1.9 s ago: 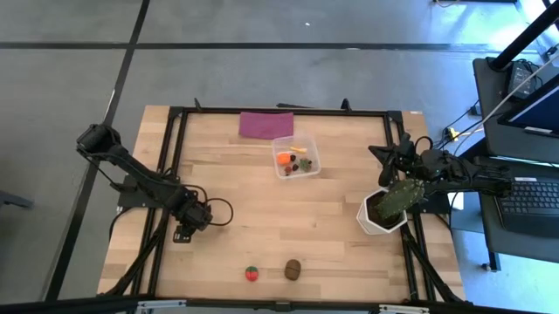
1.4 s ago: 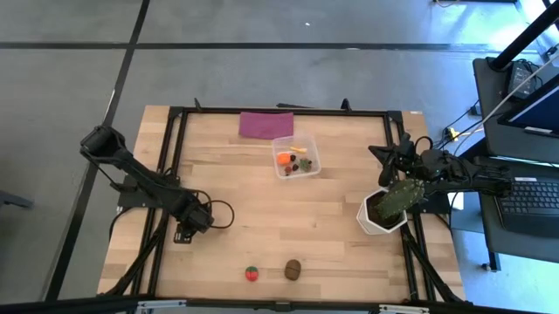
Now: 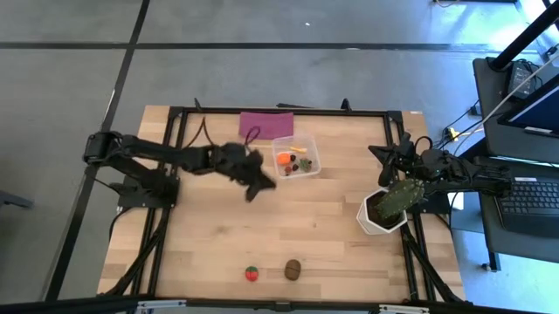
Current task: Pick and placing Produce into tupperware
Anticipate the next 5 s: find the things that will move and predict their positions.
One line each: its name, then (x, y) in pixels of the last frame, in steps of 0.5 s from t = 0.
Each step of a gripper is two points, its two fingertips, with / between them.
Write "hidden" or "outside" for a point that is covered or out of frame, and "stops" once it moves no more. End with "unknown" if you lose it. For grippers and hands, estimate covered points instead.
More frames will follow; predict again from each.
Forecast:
small dark berry: (273, 185) hidden hidden hidden hidden (296, 162) stops
robot's left gripper: (275, 183)/(276, 187) (296, 148)/(299, 151) (296, 156)/(299, 159) (296, 155)/(301, 160) (295, 149)/(297, 157) (269, 185)/(271, 199) (255, 237)/(260, 253) (243, 262)/(255, 271) (242, 267)/(255, 276) (244, 265)/(258, 277) (244, 266)/(260, 280)

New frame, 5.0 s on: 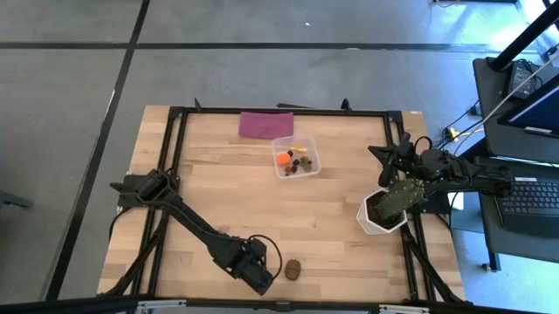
robot's left gripper: (244, 266)/(260, 280) (244, 268)/(260, 279) (242, 269)/(257, 279) (243, 268)/(259, 276) (242, 272)/(254, 279) (242, 274)/(252, 281) (267, 243)/(274, 251) (300, 169)/(307, 176) (301, 144)/(309, 151) (298, 152)/(306, 158) (299, 152)/(307, 159)

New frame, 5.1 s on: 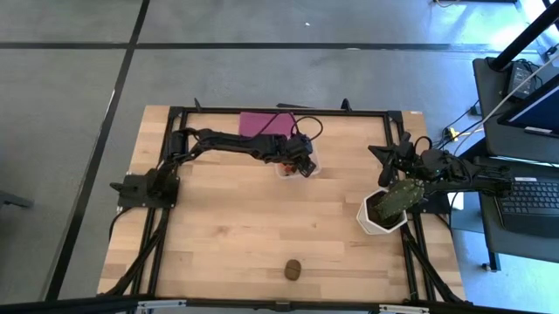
robot's left gripper: (299, 152)/(307, 159) (298, 153)/(308, 161) (311, 171)/(313, 186) (302, 216)/(300, 235) (285, 236)/(293, 252) (283, 244)/(293, 257) (288, 255)/(298, 267) (288, 258)/(298, 271) (289, 259)/(298, 272) (287, 261)/(296, 274) (276, 261)/(285, 274)

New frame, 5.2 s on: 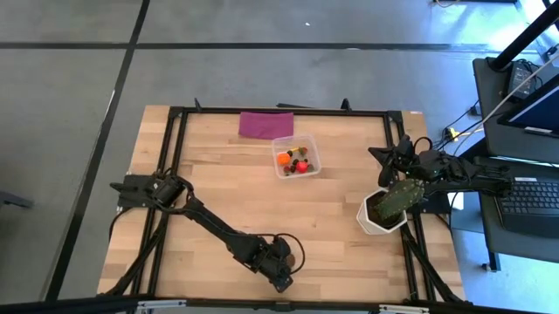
brown kiwi: (287, 263) (287, 263) hidden hidden hidden hidden (301, 150) (298, 154) stops
robot's left gripper: (276, 260)/(286, 273) (278, 258)/(287, 271) (280, 251)/(290, 263) (279, 252)/(287, 262) (300, 240)/(307, 250) (320, 181)/(327, 190) (291, 139)/(301, 147) (290, 146)/(298, 153) (290, 147)/(300, 156) (276, 111)/(286, 124) (215, 113)/(225, 128)

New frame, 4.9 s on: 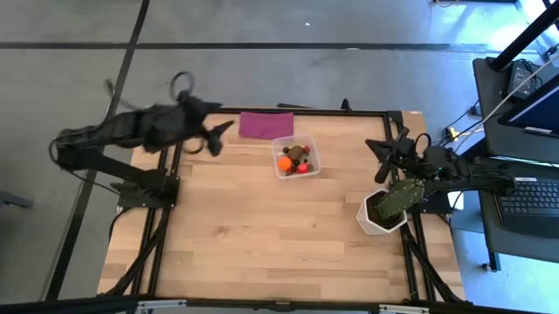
robot's left gripper: (223, 105)/(234, 120) (207, 129)/(215, 143) (200, 128)/(209, 139) (199, 132)/(208, 143) (207, 140)/(215, 151) stops
robot's right gripper: (366, 142)/(366, 141) (363, 133)/(364, 133) (365, 127)/(365, 126) (365, 128)/(365, 128) (365, 129)/(365, 129) stops

